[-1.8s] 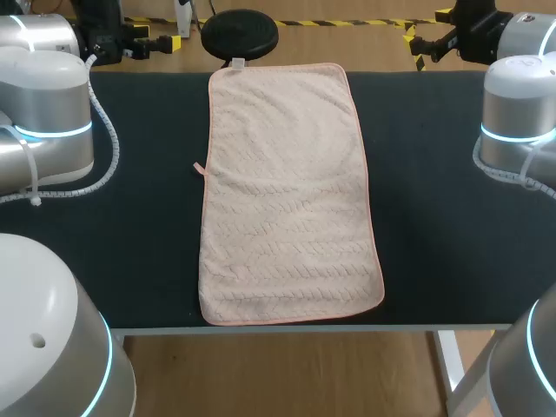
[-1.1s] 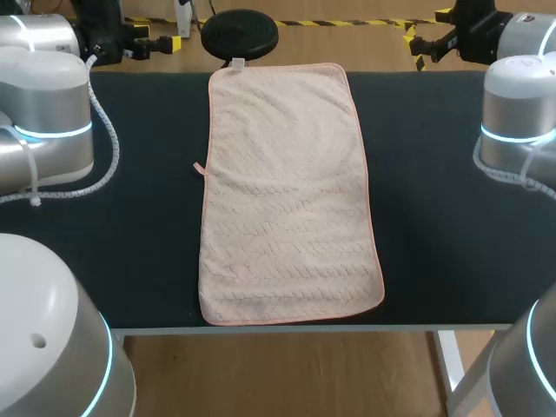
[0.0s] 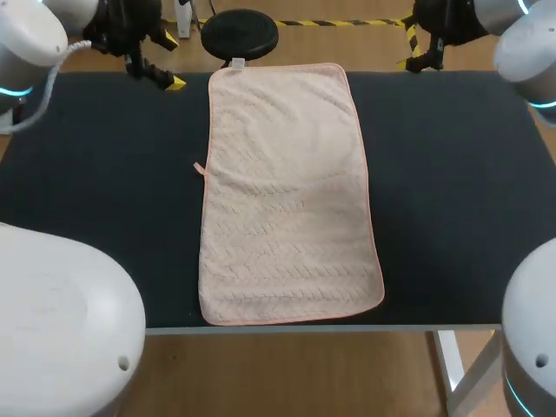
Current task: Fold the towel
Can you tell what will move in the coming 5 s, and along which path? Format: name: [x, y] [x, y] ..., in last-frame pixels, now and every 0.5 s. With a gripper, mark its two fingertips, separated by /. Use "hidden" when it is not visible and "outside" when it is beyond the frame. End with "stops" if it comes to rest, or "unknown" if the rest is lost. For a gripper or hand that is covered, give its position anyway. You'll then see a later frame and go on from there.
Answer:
robot's left gripper: [178, 49]/[184, 83] [195, 72]/[197, 104] [216, 101]/[214, 130] [224, 127]/[222, 154] [224, 137]/[222, 163] [226, 139]/[223, 164] [228, 144]/[224, 168] [225, 150]/[223, 173] [227, 151]/[224, 174] [228, 153]/[225, 175] [229, 161]/[228, 167]
robot's right gripper: [396, 67]/[401, 27] [385, 91]/[386, 54] [374, 127]/[368, 93] [361, 147]/[359, 117] [356, 160]/[353, 131] [356, 159]/[352, 129] [355, 161]/[351, 132] [354, 171]/[351, 144] [352, 174]/[349, 148] [352, 171]/[350, 154] [351, 163]/[351, 162]

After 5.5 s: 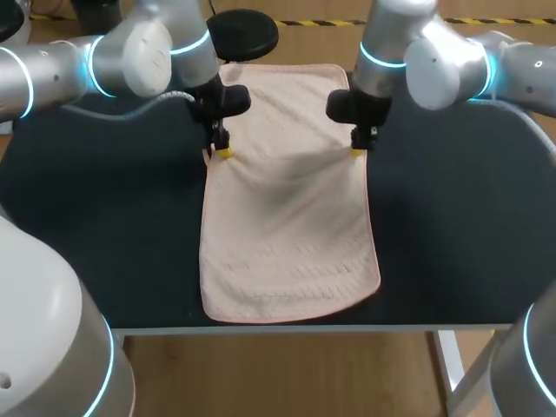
pink towel: [288, 192] [288, 168] [287, 135] [287, 68] [281, 53] [286, 85] [289, 115] [291, 147] [292, 164] [290, 163] [288, 158]
robot's left gripper: [230, 155]/[230, 155] [224, 125]/[224, 126] [212, 49]/[212, 49] outside outside [212, 32]/[212, 33] [214, 77]/[214, 78] [218, 138]/[218, 138] [222, 153]/[222, 154] [224, 143]/[224, 143] [223, 134]/[223, 134]
robot's right gripper: [353, 155]/[353, 155] [354, 120]/[354, 120] [363, 42]/[363, 41] outside outside [363, 26]/[363, 24] [374, 69]/[374, 68] [373, 125]/[373, 124] [367, 144]/[366, 144] [353, 137]/[353, 136] [348, 125]/[348, 125]

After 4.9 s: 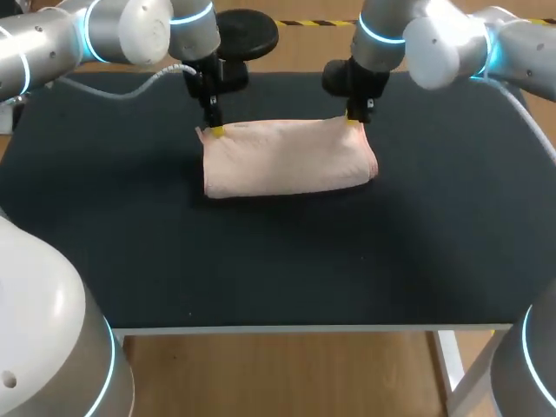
robot's left gripper: [222, 134]/[222, 134] [222, 129]/[222, 137] [227, 108]/[221, 131] [215, 115]/[206, 142] [198, 121]/[192, 152] [197, 124]/[195, 157] stops
robot's right gripper: [348, 126]/[348, 125] [349, 126]/[349, 115] [352, 130]/[354, 97] [356, 132]/[357, 97] [358, 132]/[361, 98] [371, 131]/[376, 99] [380, 139]/[382, 109] stops

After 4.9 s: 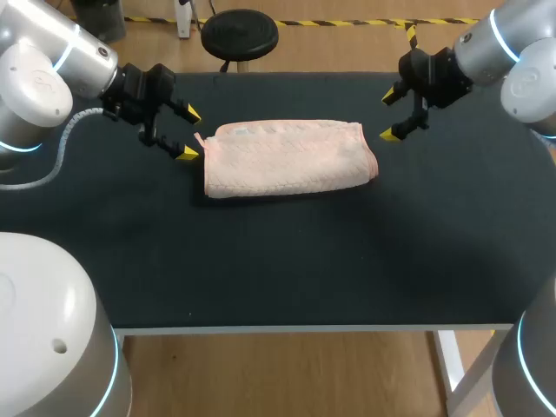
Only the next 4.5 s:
robot's right gripper: [381, 138]/[382, 107] [371, 122]/[381, 104] [372, 109]/[390, 109] [383, 110]/[404, 120] [378, 125]/[395, 136] [367, 145]/[382, 156] [356, 153]/[372, 163] [346, 153]/[362, 164] [335, 151]/[351, 163] [340, 156]/[347, 160]

